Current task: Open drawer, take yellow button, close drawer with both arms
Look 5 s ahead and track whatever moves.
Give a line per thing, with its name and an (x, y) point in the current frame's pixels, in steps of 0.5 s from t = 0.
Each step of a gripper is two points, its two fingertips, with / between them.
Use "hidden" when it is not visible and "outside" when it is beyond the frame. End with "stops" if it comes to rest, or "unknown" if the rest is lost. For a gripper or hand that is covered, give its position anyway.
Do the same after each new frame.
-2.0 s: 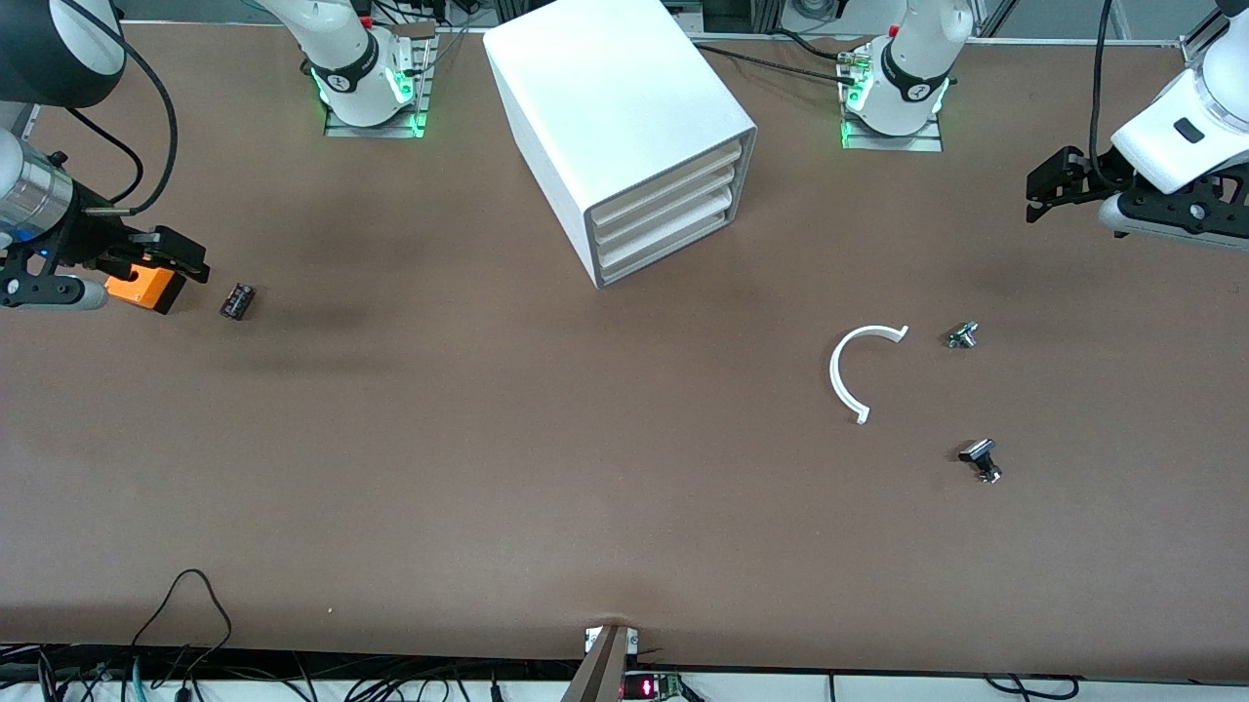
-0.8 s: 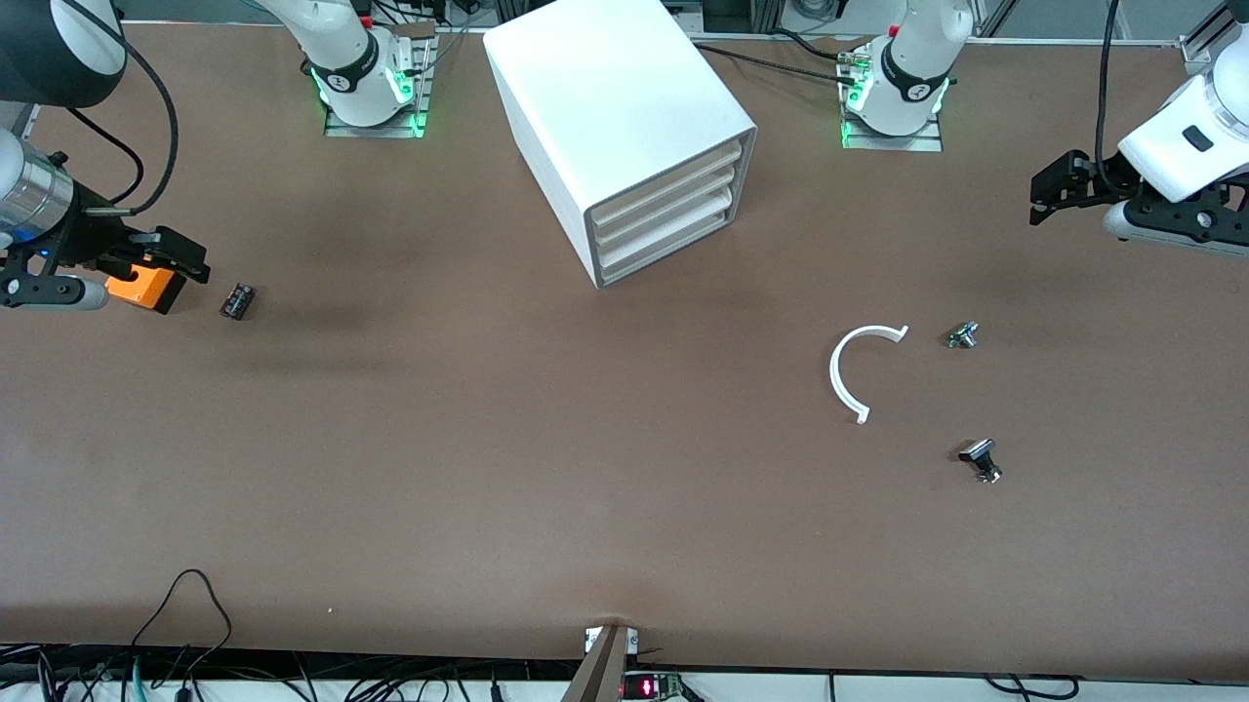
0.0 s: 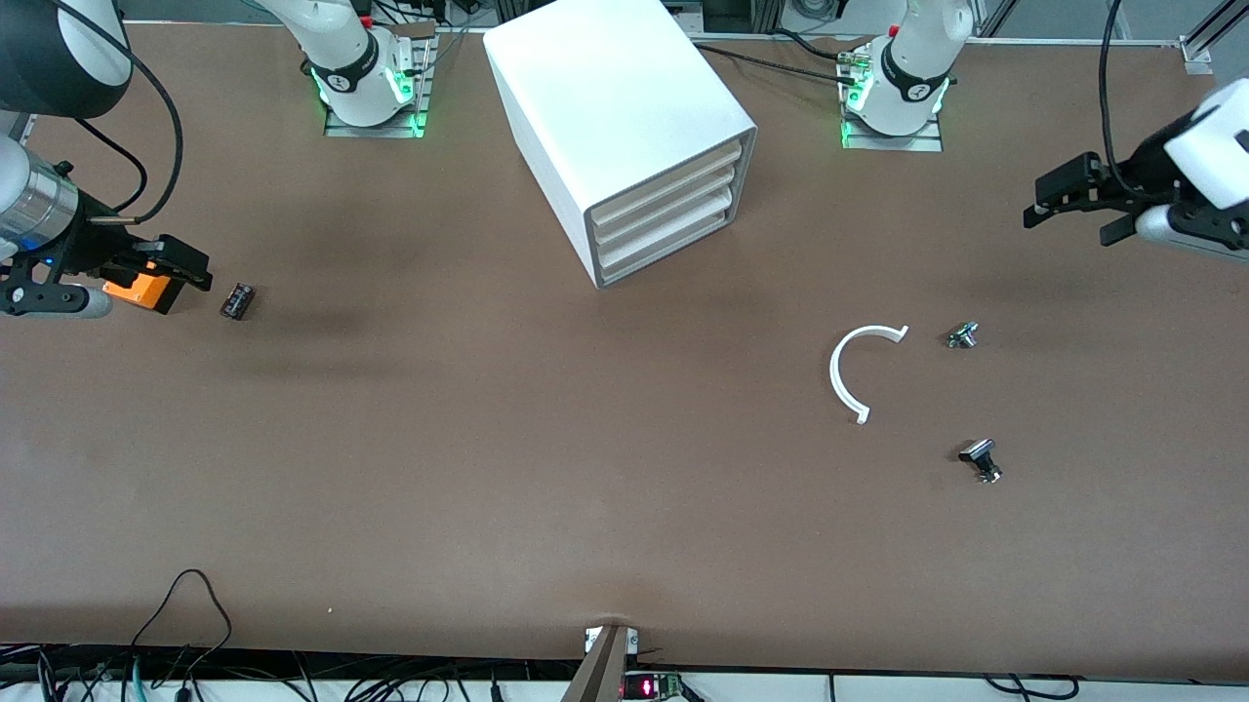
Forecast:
white top drawer: (626, 103) (626, 103) (626, 103) (626, 103) (626, 103) (626, 103) (648, 142) (689, 206) (706, 232) (708, 239) (708, 242)
yellow button with black body: hidden hidden hidden hidden hidden hidden (669, 187) (703, 237) (719, 263) (721, 271) (722, 275)
robot's left gripper: (1028, 222)/(1098, 239) (999, 247)/(1054, 263) (846, 220)/(889, 242) (752, 199)/(776, 225) (692, 164)/(712, 191) (681, 159)/(690, 173) (691, 173)/(693, 177) (752, 256)/(754, 260) (771, 303)/(783, 316) (860, 351)/(894, 377) (990, 313)/(1047, 348)
robot's right gripper: (133, 281)/(205, 284) (132, 282)/(204, 285) (131, 282)/(202, 286) (135, 285)/(206, 288) (187, 293)/(257, 291) (216, 289)/(287, 284) (208, 292)/(280, 284) (217, 293)/(288, 281) (270, 297)/(338, 265) (385, 279)/(444, 233) (479, 279)/(522, 223)

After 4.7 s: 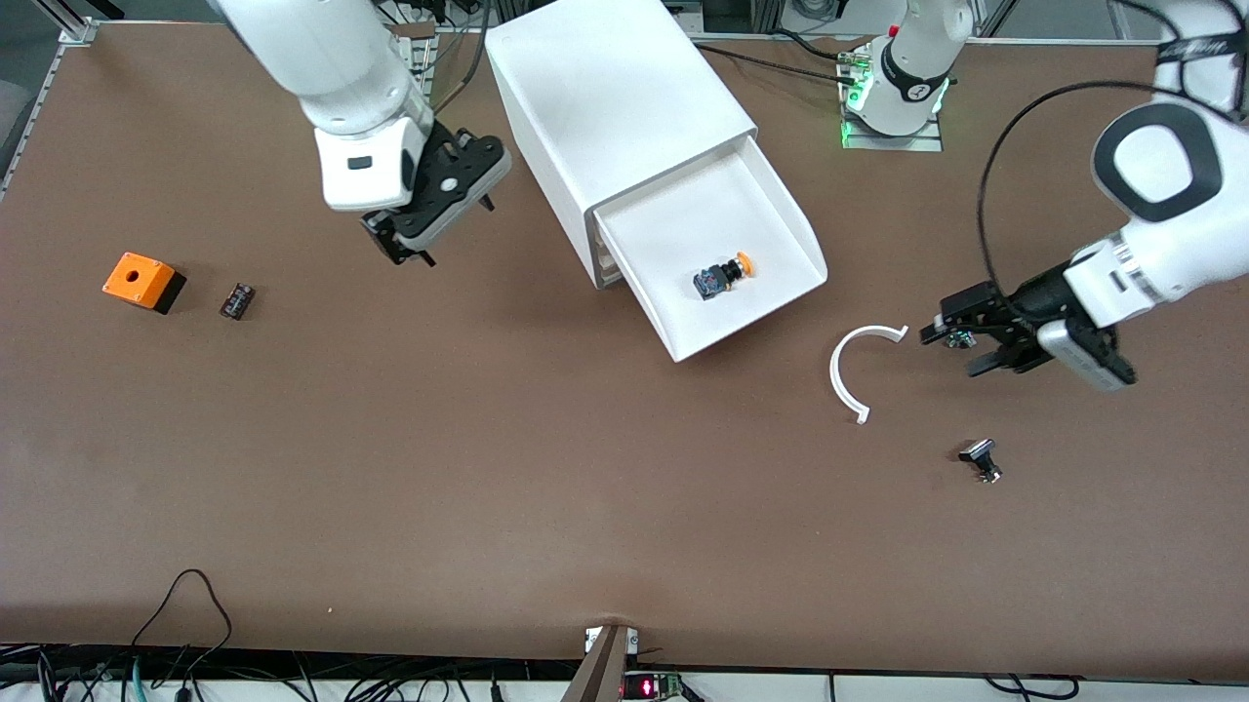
yellow button with black body: (722, 275) (722, 275) (722, 275) (722, 275) (722, 275) (722, 275) (722, 275) (723, 276) (724, 278) (711, 278) (660, 299)
robot's left gripper: (920, 342)/(963, 372) (1046, 286)/(1118, 319) (1050, 246)/(1132, 255) (1056, 256)/(1137, 260) stops
robot's right gripper: (427, 262)/(481, 211) (544, 276)/(573, 218) (656, 232)/(653, 174) (681, 248)/(663, 194) (698, 283)/(677, 232) (714, 306)/(692, 258) (720, 309)/(698, 263) (719, 302)/(705, 274) (718, 300)/(707, 278) (716, 296)/(706, 272) (643, 327)/(640, 298)

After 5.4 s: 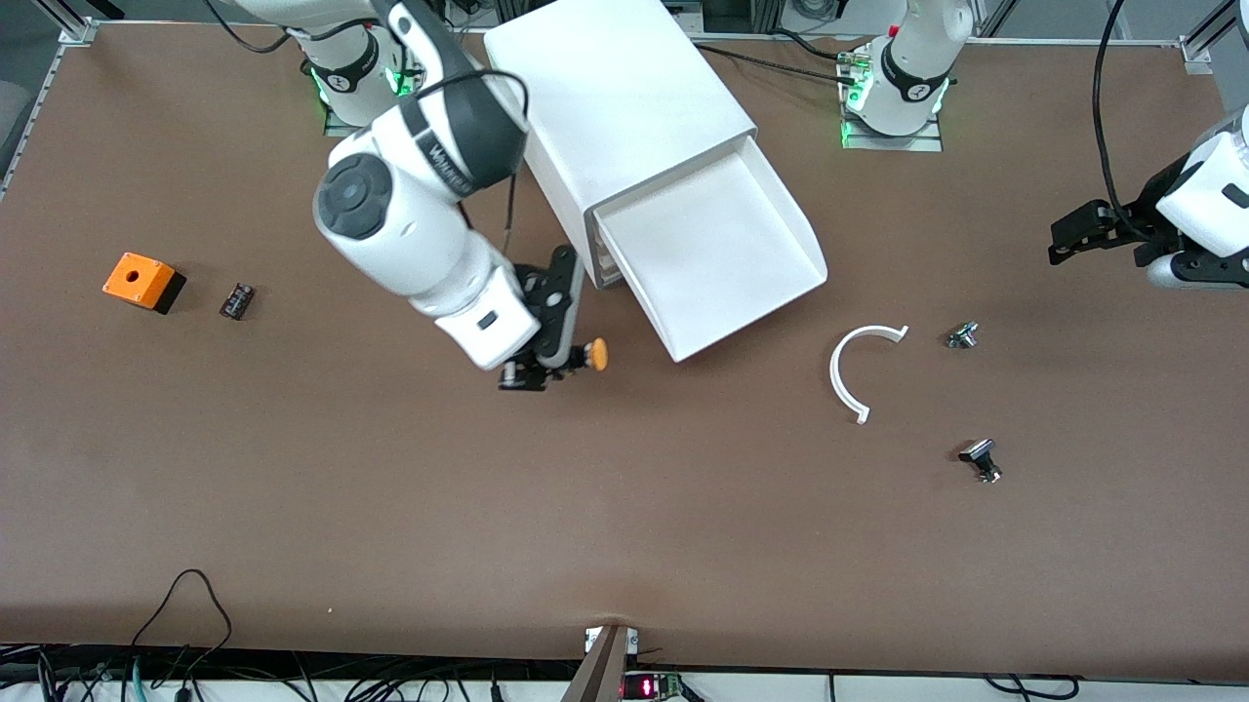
yellow button with black body: (574, 359) (477, 384) (423, 382) (390, 380) stops
robot's left gripper: (1054, 257)/(1133, 260) (1054, 257)/(1133, 260) (1054, 256)/(1133, 258) (1054, 255)/(1134, 258) (1054, 255)/(1134, 258) (1039, 266)/(1116, 270) (1001, 285)/(1071, 290) (942, 322)/(1008, 320) (876, 349)/(933, 336) (820, 361)/(871, 343) (776, 350)/(826, 331)
robot's right gripper: (554, 378)/(560, 348) (452, 397)/(462, 370) (373, 397)/(387, 374) (380, 388)/(392, 367) (357, 406)/(385, 358) (336, 378)/(374, 322) (352, 328)/(407, 280) (297, 343)/(366, 314) (174, 362)/(249, 349) (98, 303)/(176, 297) (91, 284)/(169, 286)

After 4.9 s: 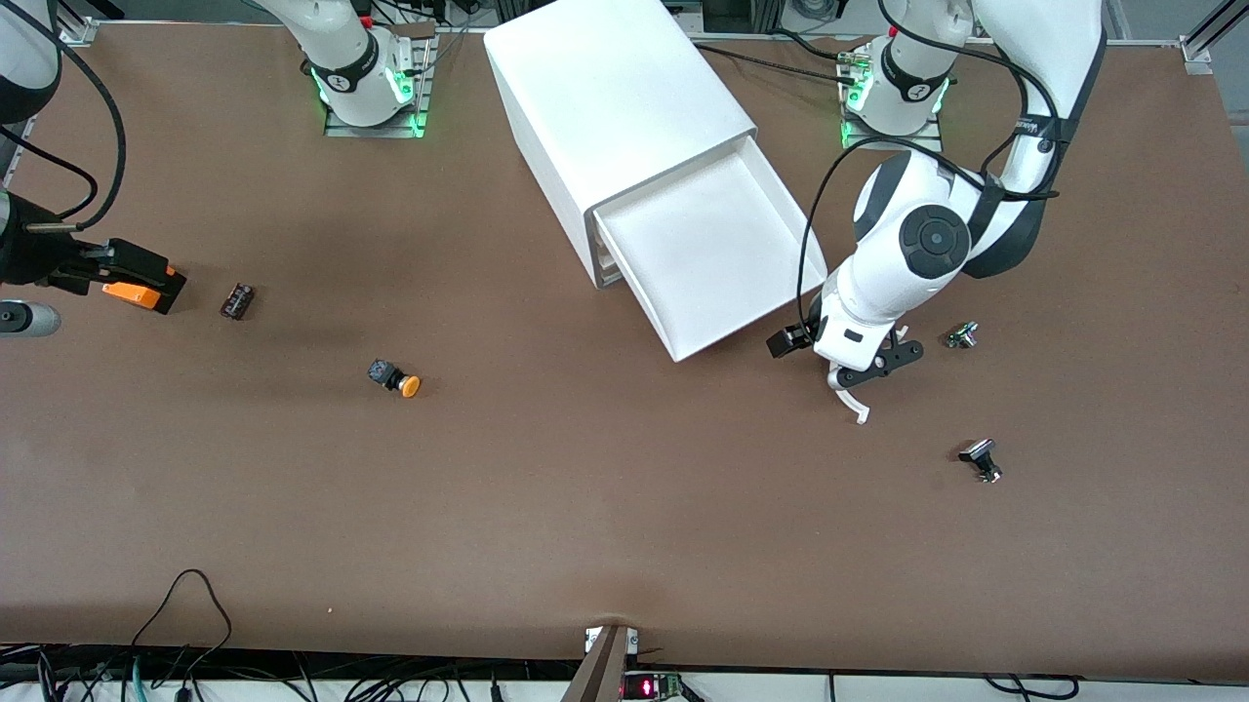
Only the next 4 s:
white top drawer: (708, 242) (708, 241) (695, 227) (663, 168) (638, 123) (628, 106) stops
robot's left gripper: (778, 352)/(828, 332) (759, 337)/(809, 320) (737, 324)/(786, 307) (693, 267)/(743, 257) (674, 214)/(725, 207) (673, 205)/(725, 199) (732, 254)/(785, 250) (882, 304)/(937, 306) (989, 288)/(1063, 292)
robot's right gripper: (89, 287)/(168, 287) (101, 277)/(176, 281) (96, 284)/(170, 288) (72, 278)/(148, 284) (42, 268)/(118, 277) (59, 289)/(133, 297) (67, 298)/(141, 306) (69, 299)/(142, 307) (121, 296)/(195, 297)

